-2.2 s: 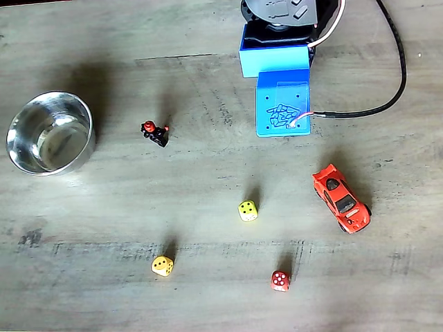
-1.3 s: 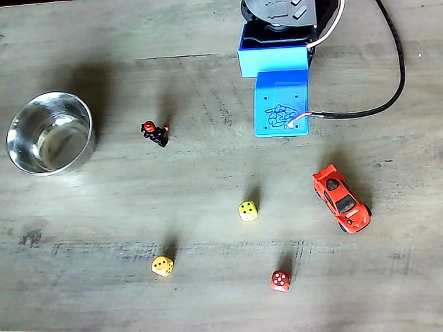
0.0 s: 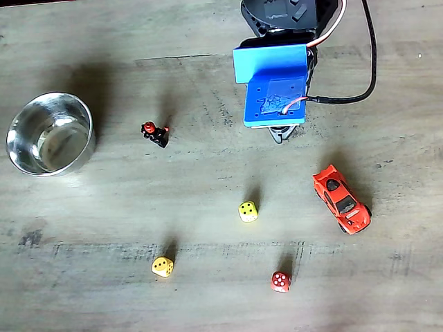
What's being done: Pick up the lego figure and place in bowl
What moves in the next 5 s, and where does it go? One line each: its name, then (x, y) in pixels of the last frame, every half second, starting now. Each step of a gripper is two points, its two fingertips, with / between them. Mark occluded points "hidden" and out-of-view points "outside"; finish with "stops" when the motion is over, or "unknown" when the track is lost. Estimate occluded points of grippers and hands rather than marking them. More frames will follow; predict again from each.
black robot gripper: (277, 142)/(281, 142) (249, 144)/(253, 145) (205, 163)/(210, 164) (170, 184)/(175, 186) (155, 198)/(160, 200) (167, 179)/(171, 180) (178, 160)/(183, 160) (173, 136)/(178, 134) (152, 120)/(156, 117) (138, 119)/(143, 116) (135, 123)/(151, 112)

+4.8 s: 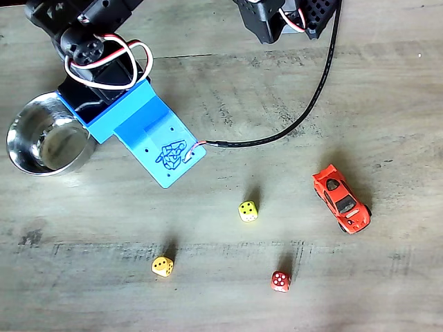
black and red lego figure: hidden hidden hidden (155, 134) (155, 134) (155, 134) hidden (180, 114) (183, 110) (185, 107) (185, 107)
black robot gripper: (136, 122)/(141, 118) (133, 124)/(166, 103) (133, 133)/(167, 113) (134, 141)/(169, 121) (138, 143)/(173, 122) (142, 145)/(176, 123) (149, 141)/(186, 113) (150, 136)/(189, 105) (143, 130)/(184, 95) (139, 126)/(182, 86) (139, 137)/(195, 86)

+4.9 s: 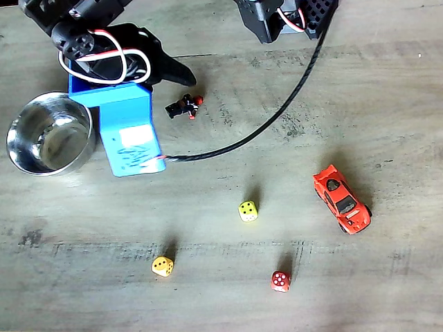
black and red lego figure: (185, 107) (185, 107) (185, 107) (185, 107) (185, 107) (185, 107) (185, 107) (185, 107) (185, 107) (185, 107) (176, 97)
black robot gripper: (139, 134)/(195, 84) (137, 147)/(197, 98) (127, 152)/(190, 109) (136, 154)/(195, 109) (143, 152)/(200, 106) (149, 144)/(206, 97) (147, 141)/(205, 108) (150, 133)/(206, 119) (152, 126)/(208, 118) (153, 123)/(206, 116) (154, 122)/(179, 111)

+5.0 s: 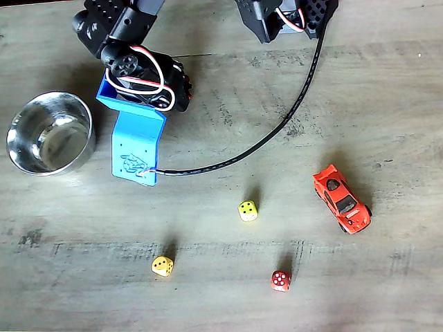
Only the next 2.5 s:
black robot gripper: (154, 122)/(179, 111) (124, 129)/(145, 124) (94, 136)/(111, 136) (64, 143)/(76, 148) (55, 145)/(76, 154) (47, 147)/(75, 159)

